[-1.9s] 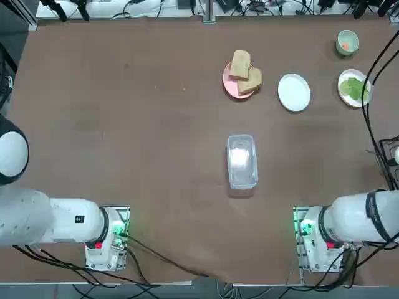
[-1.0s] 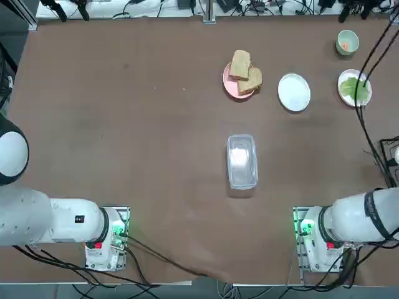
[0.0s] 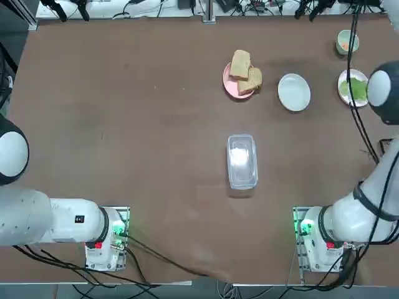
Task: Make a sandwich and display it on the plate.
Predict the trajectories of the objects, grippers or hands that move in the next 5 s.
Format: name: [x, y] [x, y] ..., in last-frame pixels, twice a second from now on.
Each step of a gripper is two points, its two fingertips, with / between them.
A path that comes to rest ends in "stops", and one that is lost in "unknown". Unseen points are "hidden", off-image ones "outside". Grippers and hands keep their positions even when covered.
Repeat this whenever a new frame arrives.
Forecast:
right gripper: [297, 18]/[311, 21] [287, 32]/[297, 34] [277, 38]/[286, 40] [266, 39]/[273, 43] [257, 43]/[263, 50] [251, 47]/[256, 55] [247, 48]/[252, 56] [244, 50]/[250, 56] [242, 51]/[248, 56] [242, 51]/[246, 55] [242, 47]/[246, 49]

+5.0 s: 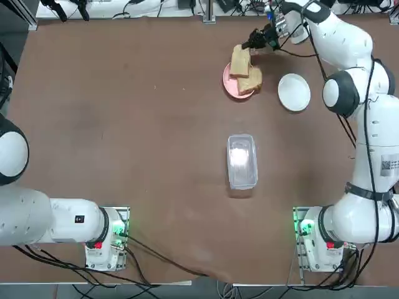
slice of bread: [241, 61] [246, 47] [257, 42] [275, 44] [292, 47] [301, 67] [304, 86] [301, 86] [298, 87] stops
right gripper: [242, 47]/[246, 49] [247, 31]/[250, 33] [259, 25]/[262, 27] [278, 27]/[281, 30] [297, 30]/[300, 33] [305, 51]/[307, 54] [307, 70]/[309, 74] [304, 71]/[307, 74] [302, 72]/[305, 76] stops

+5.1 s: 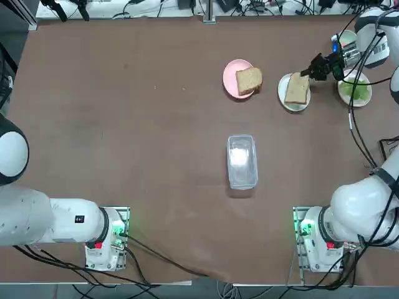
right gripper: [300, 73]/[304, 77] [300, 72]/[303, 75] [300, 73]/[303, 76] [299, 73]/[303, 77] [299, 72]/[303, 77] [300, 67]/[305, 77] [304, 59]/[308, 71] [311, 53]/[317, 63] [324, 58]/[334, 62] [342, 66]/[355, 65] [352, 62]/[366, 58]

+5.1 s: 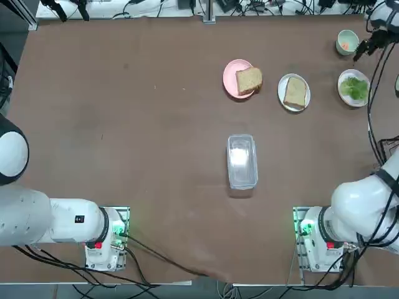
pale green cup: [347, 42] [347, 42] [347, 42] [347, 42] [348, 38] [346, 24] [327, 30] [305, 47] [293, 63] [291, 70] [294, 73]
right gripper: [354, 60]/[368, 55] [341, 52]/[351, 49] [339, 50]/[348, 48] [336, 56]/[345, 52] [339, 49]/[343, 48] [336, 35]/[339, 35] [316, 37]/[319, 37] [295, 49]/[299, 49] [285, 60]/[288, 61] [285, 64]/[288, 66] [289, 65]/[292, 68]

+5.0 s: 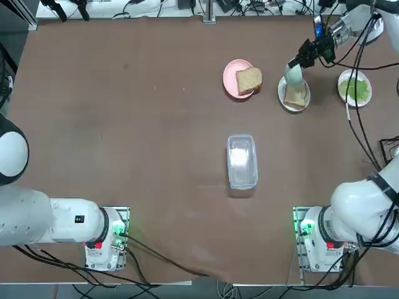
pale green cup: [294, 73] [297, 75] [298, 77] [299, 77] [299, 77] [299, 77] [300, 76] [301, 77] [304, 72] [309, 63] [320, 50]
right gripper: [289, 65]/[292, 68] [294, 66]/[296, 69] [295, 67]/[297, 70] [296, 68]/[298, 70] [298, 68]/[299, 71] [299, 68]/[300, 71] [301, 67]/[302, 70] [303, 68]/[304, 71] [306, 64]/[308, 66] [311, 56]/[313, 58] [318, 46]/[320, 48]

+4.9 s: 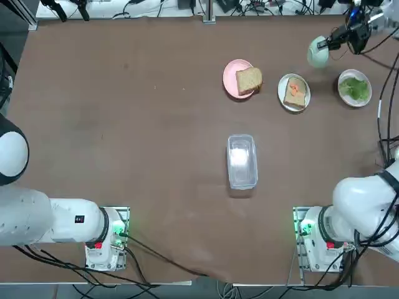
pale green cup: [318, 52] [328, 45] [337, 37] [349, 40] [353, 44] stops
right gripper: [317, 45]/[319, 48] [321, 47]/[324, 49] [327, 44]/[330, 45] [337, 50]/[340, 50] [343, 54]/[346, 54] [346, 54]/[349, 53] [345, 54]/[353, 53] [349, 57]/[359, 53] [354, 60]/[366, 54] [354, 79]/[369, 71] [353, 90]/[367, 82]

